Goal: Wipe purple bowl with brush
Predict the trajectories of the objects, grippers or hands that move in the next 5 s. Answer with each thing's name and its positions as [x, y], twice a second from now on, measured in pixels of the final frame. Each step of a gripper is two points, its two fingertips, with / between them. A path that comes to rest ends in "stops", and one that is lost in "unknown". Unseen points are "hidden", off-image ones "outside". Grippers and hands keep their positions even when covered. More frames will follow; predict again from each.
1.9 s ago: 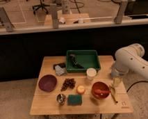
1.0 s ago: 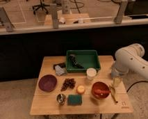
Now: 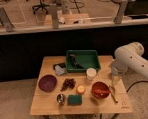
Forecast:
robot's right gripper: [113, 84]/[109, 67] [102, 74]/[97, 58] [91, 64]/[88, 50] [80, 60]/[81, 48] [76, 63]/[78, 52] [75, 63]/[77, 51] [75, 63]/[77, 51] [75, 63]/[77, 51] [74, 66]/[77, 54] [74, 66]/[77, 56] [74, 68]/[77, 58]

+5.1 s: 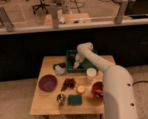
black dish brush: [76, 62] [76, 61] [76, 61] [77, 57] [78, 57] [76, 59] [75, 60] [74, 62] [72, 67] [67, 74] [61, 78]
robot's right gripper: [74, 68]/[77, 58] [75, 67]/[77, 61] [76, 64]/[77, 63] [77, 60]/[78, 59] [79, 58]/[79, 57] [77, 60]/[77, 59] [76, 62]/[76, 60] [76, 62]/[76, 61] [75, 68]/[75, 67] [72, 74]/[72, 72] [65, 79]/[64, 77]

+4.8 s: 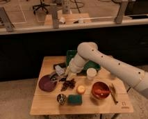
black dish brush: [62, 78] [60, 79] [58, 78] [57, 78] [56, 78] [55, 79] [54, 80] [56, 81] [58, 80] [55, 77] [53, 78]
robot's right gripper: [67, 78]/[66, 76] [63, 80]/[63, 78] [61, 80]/[61, 78] [58, 81]/[58, 79] [58, 80]/[57, 78] [56, 80]/[56, 79] [55, 82]/[55, 80] [57, 83]/[57, 82] [60, 81]/[60, 79] [58, 78]/[57, 77] [54, 79]/[53, 78]

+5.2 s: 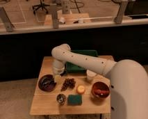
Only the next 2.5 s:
black dish brush: [53, 79] [56, 81] [58, 79] [54, 79] [53, 82] [55, 84]
robot's right gripper: [55, 80]/[54, 79] [58, 82]/[58, 81] [60, 80]/[59, 79] [56, 79]/[56, 77] [53, 83]/[53, 82] [58, 85]/[57, 83]

